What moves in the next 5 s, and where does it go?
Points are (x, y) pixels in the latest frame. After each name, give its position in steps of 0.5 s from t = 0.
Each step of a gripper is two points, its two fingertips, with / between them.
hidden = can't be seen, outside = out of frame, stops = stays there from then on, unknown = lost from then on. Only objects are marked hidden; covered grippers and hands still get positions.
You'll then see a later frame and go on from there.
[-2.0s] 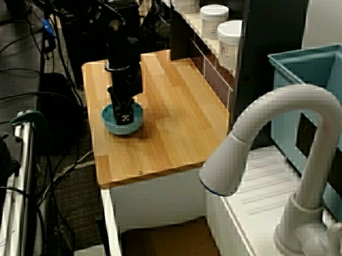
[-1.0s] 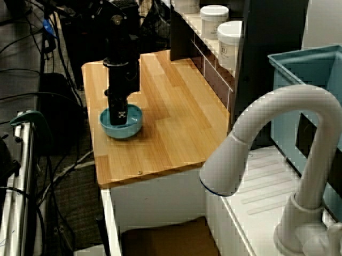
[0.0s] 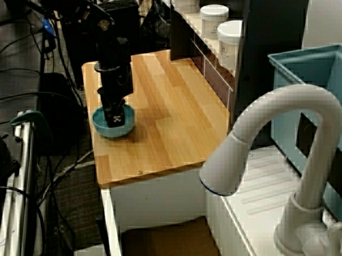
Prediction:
teal bowl: (113, 121) (109, 121) (105, 122) (103, 127) (102, 132) (102, 134) (102, 134) (102, 134) (98, 125) (97, 110) (112, 82)
black robot gripper: (116, 126)/(114, 122) (115, 114)/(114, 110) (115, 102)/(113, 98) (111, 104)/(109, 99) (107, 107)/(105, 100) (103, 113)/(101, 105) (101, 132)/(99, 122) (102, 137)/(100, 131) (99, 125)/(98, 121) (98, 108)/(97, 104) (111, 82)/(110, 79)

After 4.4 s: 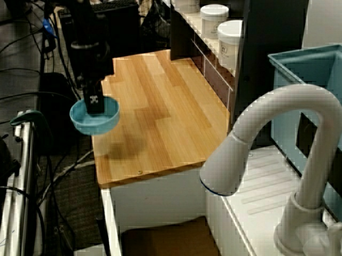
teal bowl: (95, 115) (109, 88) (123, 60) (133, 48) (137, 58) (138, 69) (137, 81) (137, 86) (139, 83) stops
black robot gripper: (96, 113)/(95, 109) (109, 87)/(108, 84) (121, 62)/(120, 58) (131, 49)/(129, 46) (134, 57)/(132, 54) (135, 65)/(134, 63) (137, 74)/(133, 71) (136, 78)/(131, 74) (134, 80)/(129, 74) (138, 85)/(132, 78) (144, 97)/(138, 87)

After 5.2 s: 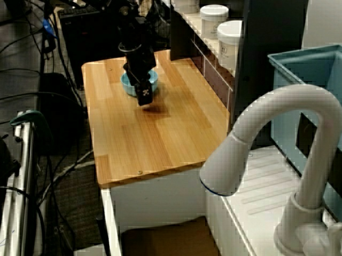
teal bowl: (139, 82) (137, 85) (131, 81) (125, 80) (122, 86) (133, 103) (141, 121) (140, 123) (139, 125) stops
black robot gripper: (146, 104)/(139, 92) (144, 103)/(140, 95) (137, 95)/(135, 91) (128, 94)/(126, 89) (122, 100)/(121, 95) (134, 121)/(132, 115) (142, 135)/(139, 129) (138, 129)/(135, 122) (134, 124)/(131, 114) (132, 120)/(129, 109) (138, 126)/(135, 115)

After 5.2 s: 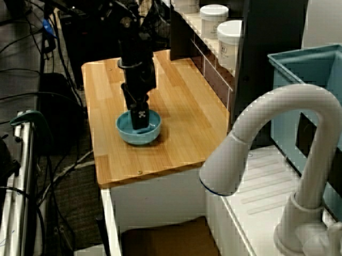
teal bowl: (139, 127) (139, 125) (138, 114) (138, 105) (137, 97) (137, 89) (133, 84) (126, 84) (128, 86) (133, 92) (138, 100)
black robot gripper: (141, 129)/(137, 117) (138, 125)/(136, 121) (136, 112)/(134, 108) (133, 103)/(130, 99) (131, 97)/(125, 92) (129, 91)/(120, 84) (125, 87)/(113, 81) (120, 87)/(107, 82) (125, 90)/(111, 82) (129, 96)/(115, 89) (132, 105)/(118, 99)

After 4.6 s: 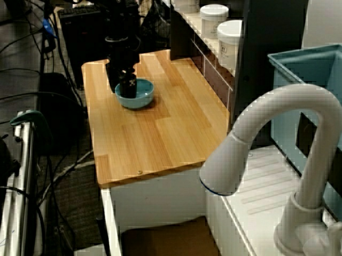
teal bowl: (135, 93) (139, 102) (145, 113) (147, 126) (147, 129) (147, 129) (147, 129) (147, 129) (147, 129) (147, 129) (144, 126)
black robot gripper: (128, 98)/(114, 92) (133, 107)/(118, 101) (138, 119)/(124, 111) (139, 133)/(125, 123) (133, 118)/(120, 108) (134, 114)/(122, 103) (138, 119)/(128, 111) (142, 124)/(135, 120) (144, 129)/(138, 127) (144, 134)/(138, 132) (146, 131)/(137, 127)

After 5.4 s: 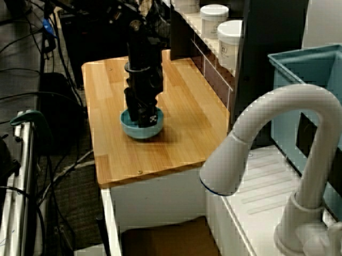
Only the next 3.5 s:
teal bowl: (142, 122) (137, 111) (137, 105) (141, 91) (144, 77) (141, 75) (138, 72) (135, 69)
black robot gripper: (149, 126)/(135, 121) (144, 114)/(130, 110) (143, 107)/(129, 103) (148, 92)/(134, 91) (151, 78)/(137, 78) (148, 75)/(134, 75) (145, 72)/(131, 72) (141, 68)/(128, 69)

